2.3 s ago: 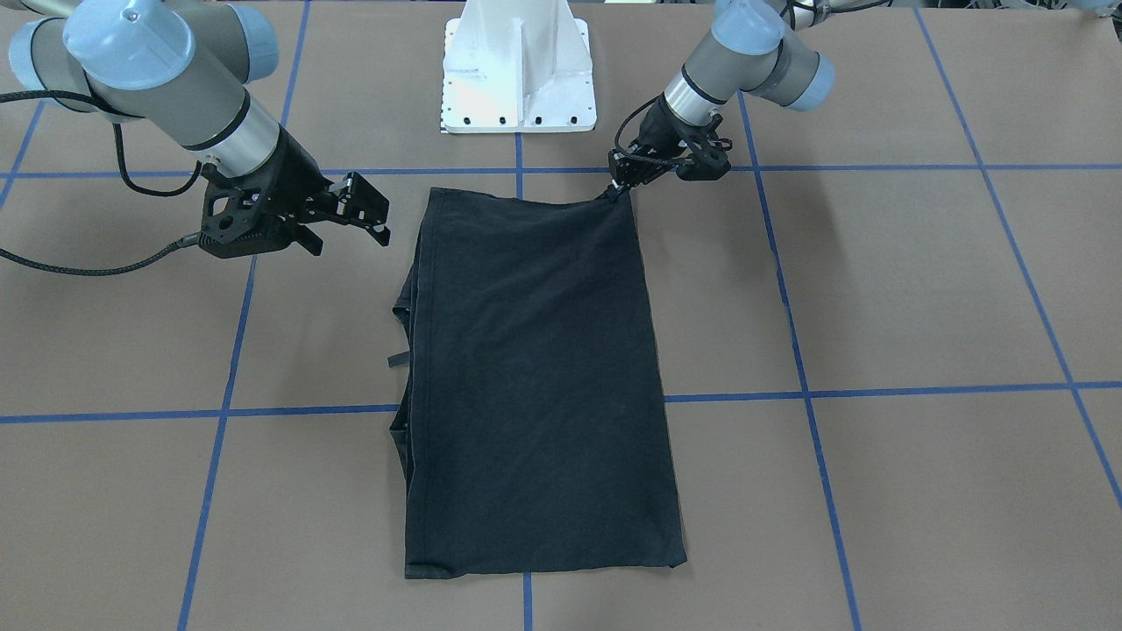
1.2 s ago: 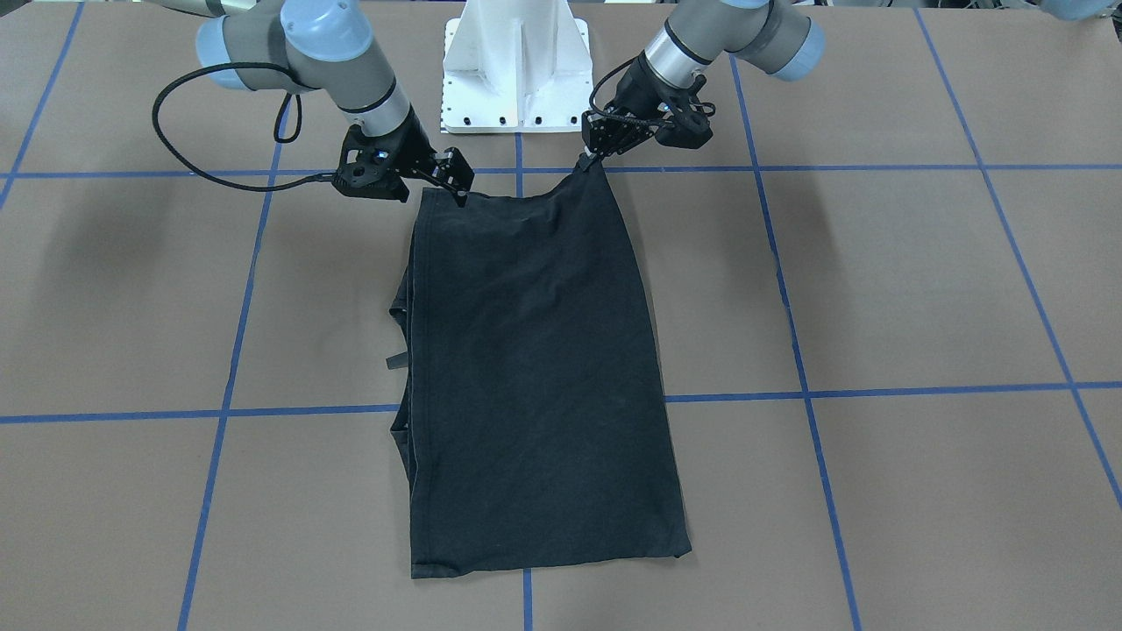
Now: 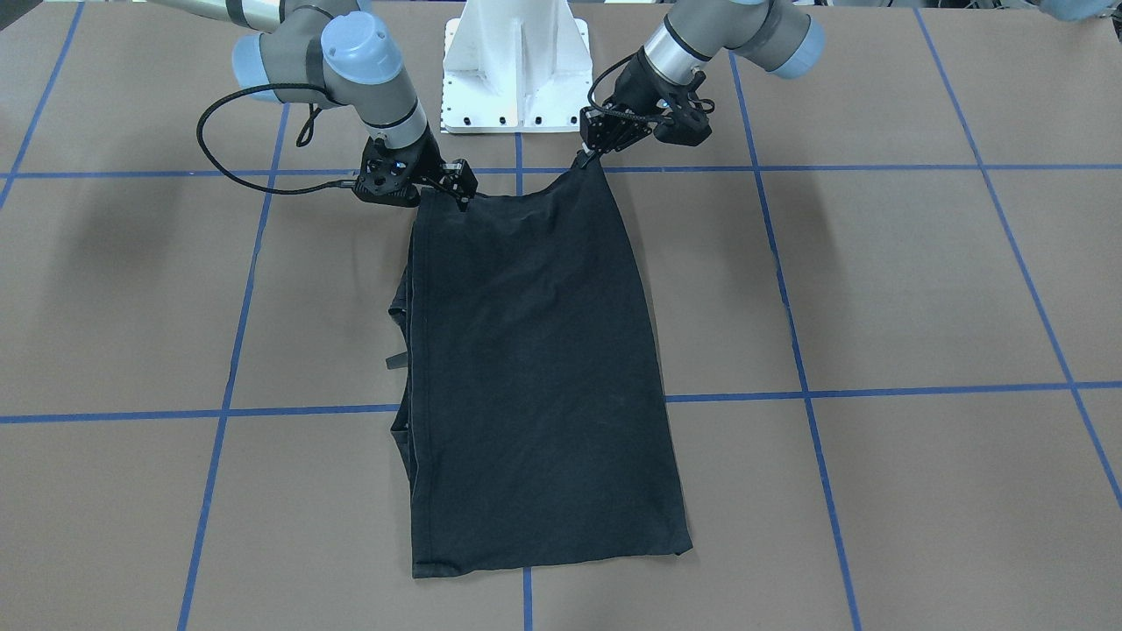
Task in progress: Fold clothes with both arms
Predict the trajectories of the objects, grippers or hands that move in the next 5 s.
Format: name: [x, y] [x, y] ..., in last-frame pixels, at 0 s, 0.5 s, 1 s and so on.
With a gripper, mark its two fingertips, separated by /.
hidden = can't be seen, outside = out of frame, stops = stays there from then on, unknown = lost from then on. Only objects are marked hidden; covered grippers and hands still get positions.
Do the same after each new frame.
black garment: [536, 382] [536, 382] [536, 382] [536, 381] [536, 380] [536, 380] [536, 380] [534, 367] [531, 347] [526, 325] [521, 304]
robot's left gripper: [581, 167]/[579, 167] [580, 166]/[578, 166] [579, 165]/[577, 165] [578, 164]/[577, 163] [578, 162]/[576, 162] [577, 162]/[576, 161] [577, 161]/[575, 161] [577, 158]/[575, 158] [579, 150]/[578, 149] [585, 132]/[583, 132] [578, 103]/[576, 103]
robot's right gripper: [463, 208]/[413, 202] [462, 208]/[417, 203] [461, 209]/[418, 203] [461, 207]/[416, 202] [459, 209]/[415, 203] [459, 209]/[418, 203] [444, 208]/[437, 207] [442, 207]/[441, 207] [436, 166]/[435, 166] [425, 124]/[424, 124] [426, 114]/[424, 114]

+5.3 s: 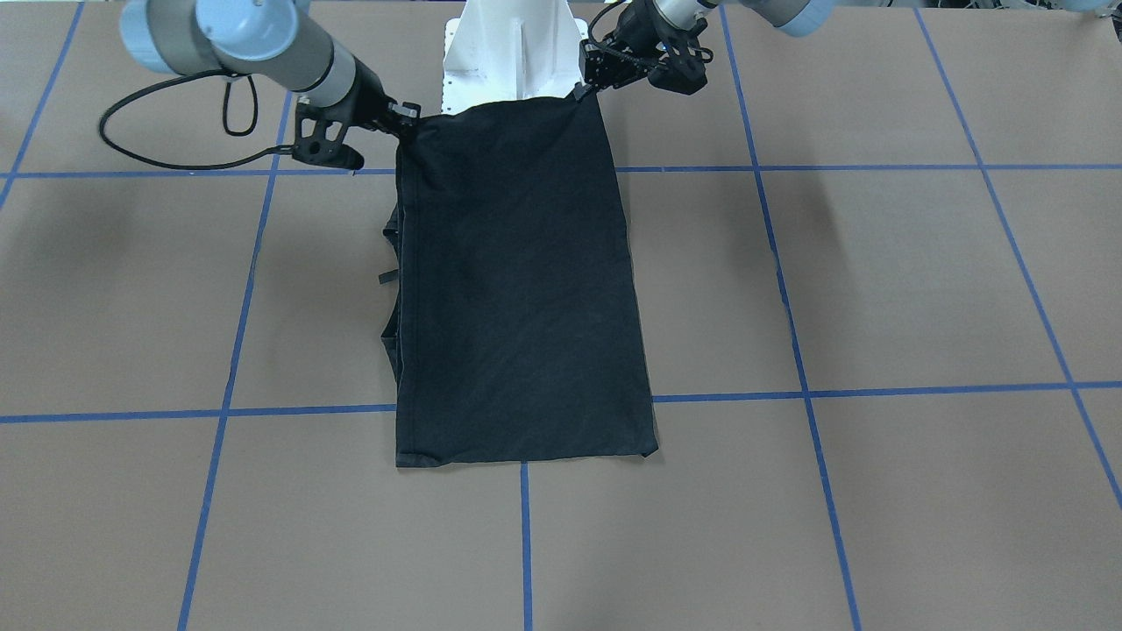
black garment: [517, 289] [518, 318] [519, 346] [519, 363] stops
robot's left gripper: [577, 99]/[575, 99] [582, 185]/[580, 184] [632, 314]/[630, 314] [642, 345]/[640, 345] [637, 360]/[634, 361] [667, 363]/[626, 371] [685, 360]/[634, 371] [700, 356]/[649, 364] stops
robot's right gripper: [412, 135]/[411, 135] [384, 199]/[383, 198] [382, 288]/[380, 287] [393, 337]/[391, 337] [403, 354]/[400, 353] [399, 383]/[359, 367] [423, 383]/[364, 362] [467, 373]/[401, 374] [487, 362]/[421, 377] [493, 352]/[433, 368] [486, 353]/[467, 358]

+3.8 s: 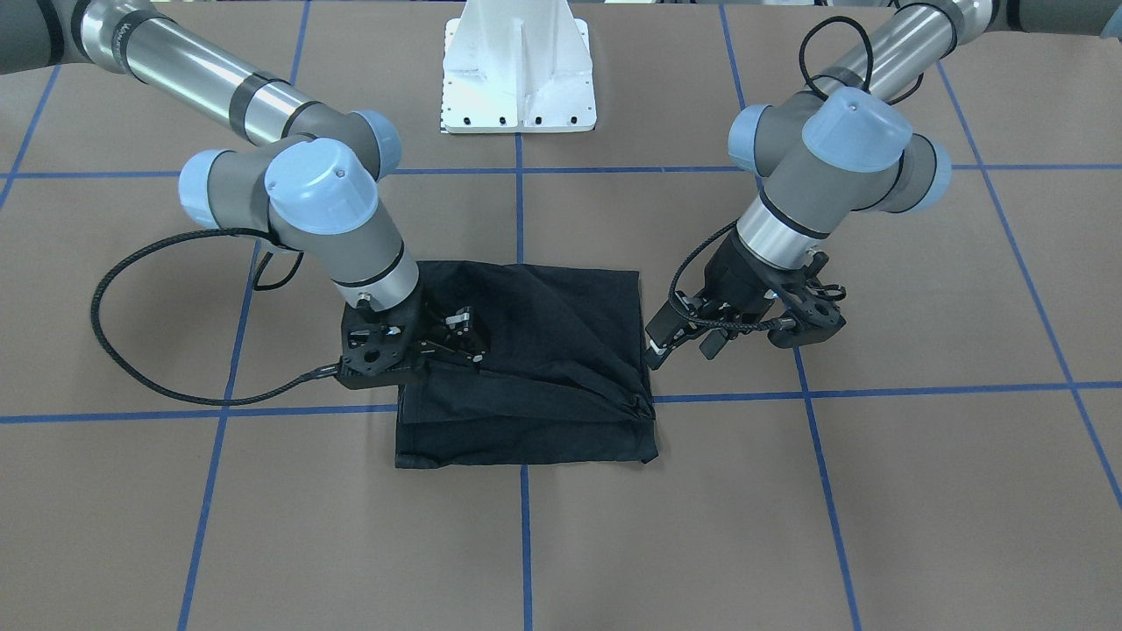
robot's left gripper: [704, 356]/[653, 365] [704, 355]/[653, 363] [706, 357]/[653, 363] [707, 358]/[654, 363] [707, 358]/[653, 363] [706, 357]/[653, 361] [706, 354]/[652, 359] [729, 364]/[673, 367] [861, 380]/[801, 374] [1040, 381]/[972, 373] outside/[1120, 353]
robot's right gripper: [479, 367]/[412, 378] [490, 359]/[425, 375] [499, 346]/[445, 360] [475, 359]/[473, 359] [475, 369]/[475, 369] [464, 402]/[464, 402] [441, 436]/[441, 436] [409, 460]/[407, 461] [310, 456]/[263, 458] [80, 391]/outside outside

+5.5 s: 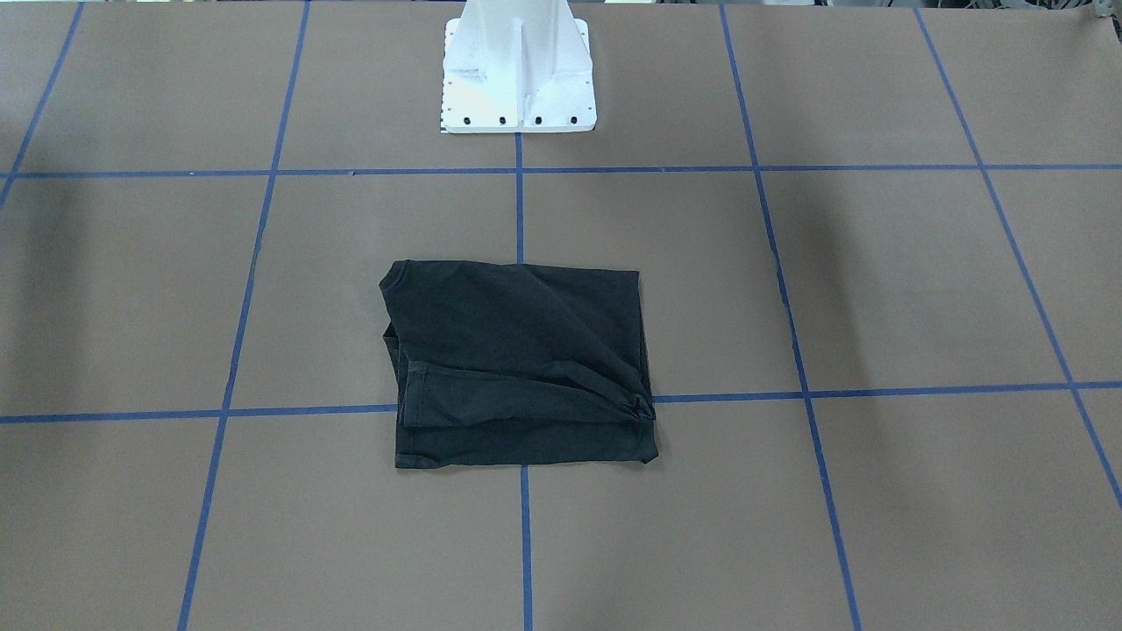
robot's left gripper: outside outside outside outside outside/[1114, 207] outside/[1115, 209] outside/[1117, 210] outside/[1120, 211] outside stops

